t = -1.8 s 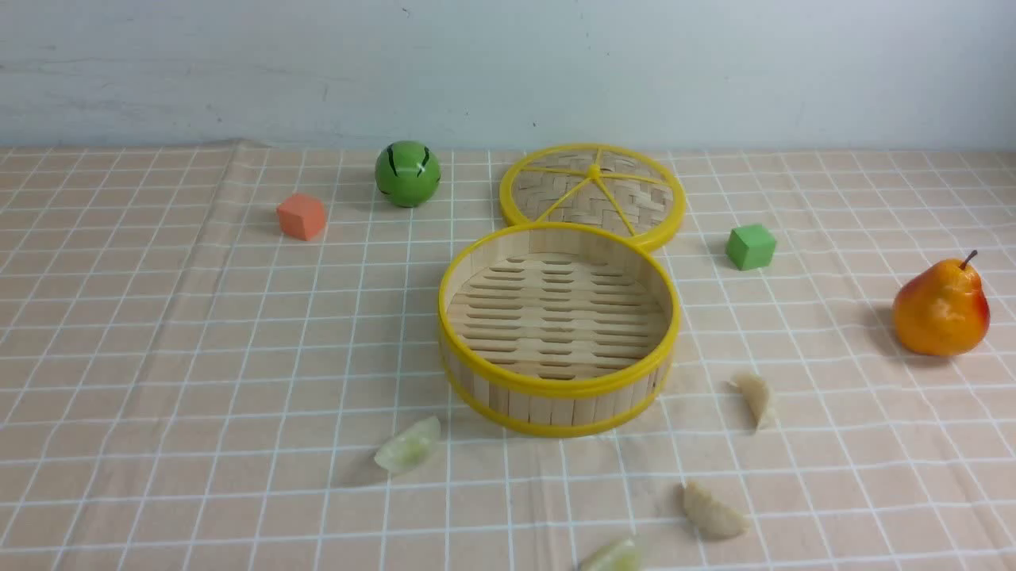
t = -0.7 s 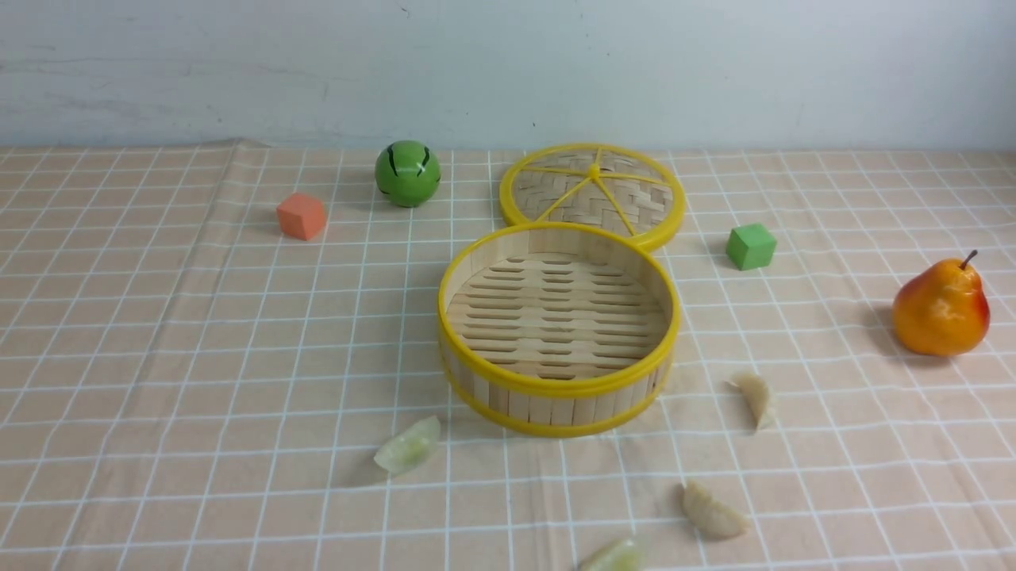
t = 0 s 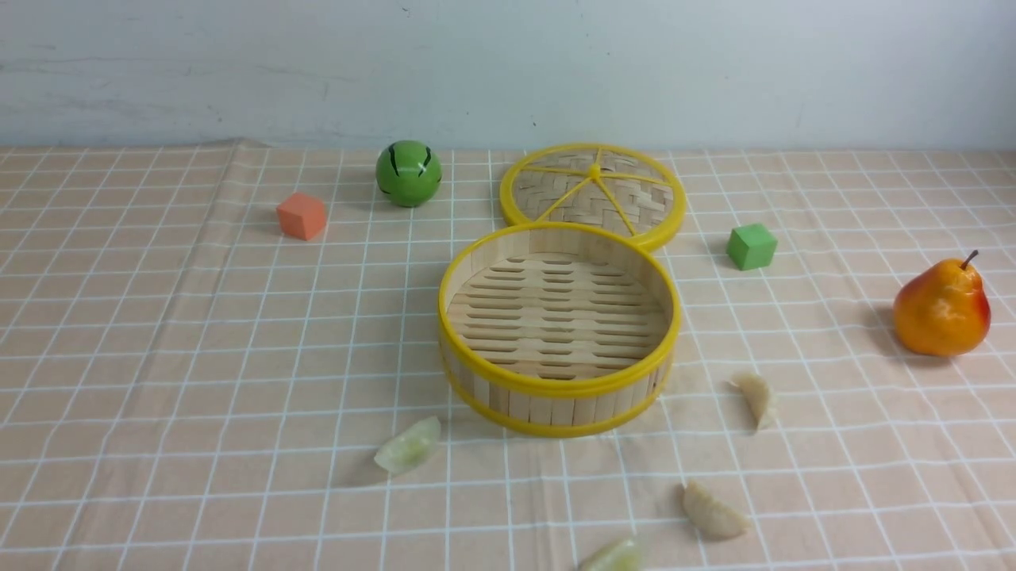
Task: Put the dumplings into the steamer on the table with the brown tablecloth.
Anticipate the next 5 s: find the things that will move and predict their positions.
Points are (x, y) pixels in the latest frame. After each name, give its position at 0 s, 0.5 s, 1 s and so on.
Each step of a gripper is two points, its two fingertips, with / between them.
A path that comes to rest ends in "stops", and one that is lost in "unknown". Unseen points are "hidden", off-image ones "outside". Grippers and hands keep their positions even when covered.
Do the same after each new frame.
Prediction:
pale green dumpling: (408, 446) (408, 446) (408, 446) (408, 446) (408, 446) (408, 446) (405, 447) (417, 376) (482, 315) (506, 302) (509, 312)
robot's left gripper: outside outside outside outside/(0, 475) (28, 474)/(28, 474) (288, 390)/(345, 418) (384, 424)/(434, 458) (408, 381)/(436, 395) (509, 239)/(539, 243) (499, 309)/(540, 317) (524, 290)/(582, 308)
robot's right gripper: outside outside outside outside (912, 544)/(912, 544) outside outside outside outside outside outside/(819, 567)

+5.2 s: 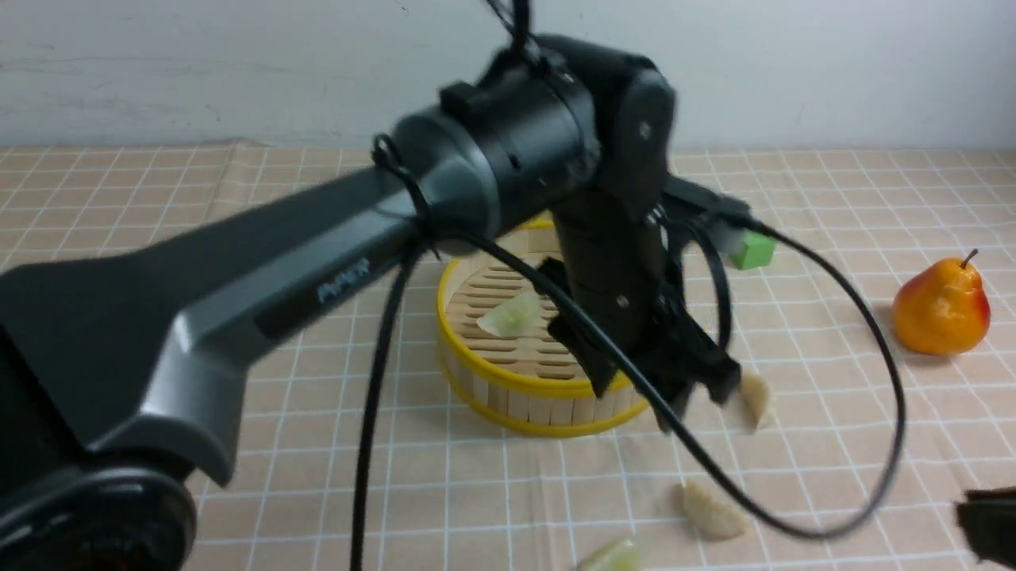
pale green dumpling: (611, 558) (606, 558) (631, 468) (590, 352) (563, 307) (574, 318) (577, 322) stops
beige dumpling: (713, 512) (713, 512) (713, 512) (713, 512) (713, 512) (713, 512) hidden hidden hidden (581, 247) (567, 272)
robot's left gripper: (613, 379)/(671, 415) (585, 515)/(635, 566) (595, 550)/outside (594, 302)/(626, 315) (559, 332)/(593, 341) (533, 225)/(578, 236) (417, 44)/(417, 44) (204, 380)/(204, 380) (90, 510)/(90, 510) (94, 495)/(94, 495) (82, 514)/(82, 514)
robot's right gripper: (947, 526)/(955, 519) outside outside outside outside outside (786, 522)/(788, 518) (685, 526)/(726, 464) (688, 450)/(702, 430) (575, 263)/(596, 253) (549, 290)/(570, 280)

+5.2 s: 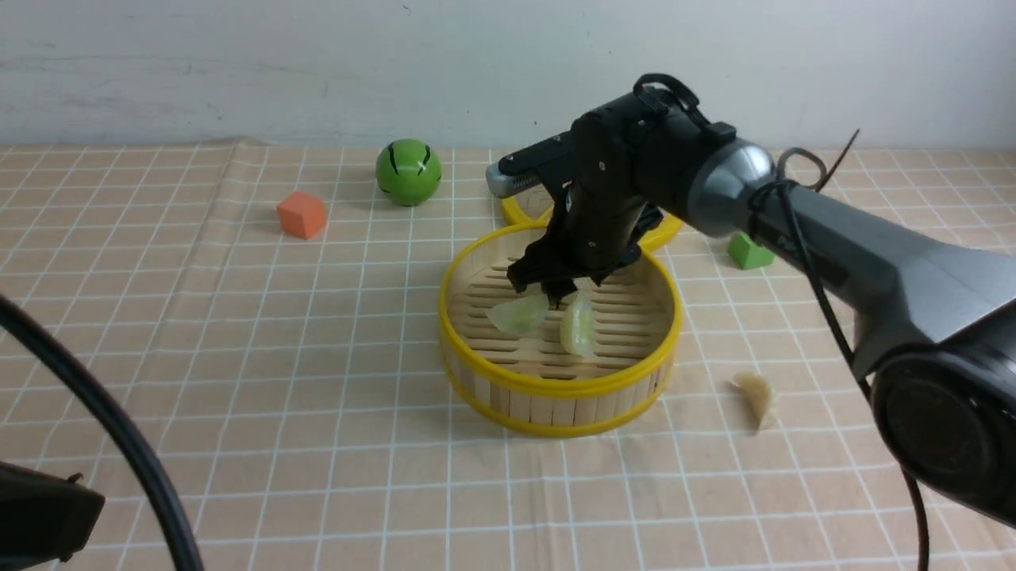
beige dumpling: (754, 398) (754, 398) (756, 400) (757, 402) (675, 307) (583, 328) (547, 352) stops
robot's left gripper: (82, 515)/(82, 515) (96, 491)/(96, 492) (109, 477)/(111, 478) (109, 474)/(112, 475) (96, 492)/(102, 495) (96, 492)/(102, 496) (107, 534)/(114, 538) (76, 541)/(83, 546) outside outside outside
robot's right gripper: (550, 294)/(590, 274) (675, 208)/(737, 176) (748, 396)/(807, 376) (740, 409)/(764, 402) (674, 284)/(697, 275) (541, 355)/(560, 343) (537, 364)/(578, 339) (628, 245)/(628, 245) (883, 324)/(883, 323) outside (999, 418)/(1001, 417)

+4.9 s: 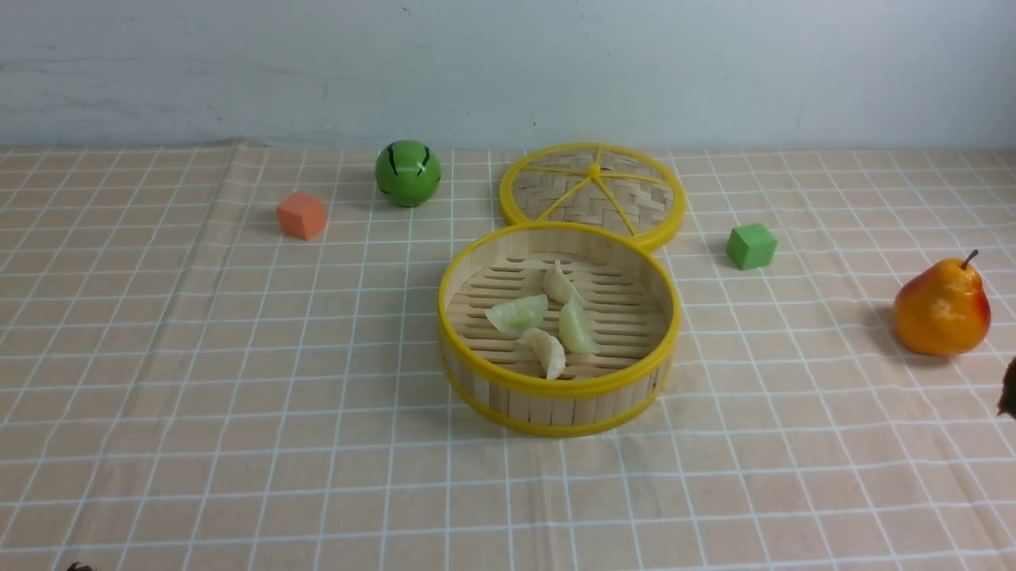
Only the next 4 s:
robot's right gripper: (1009, 378)/(1011, 376) outside outside outside outside stops

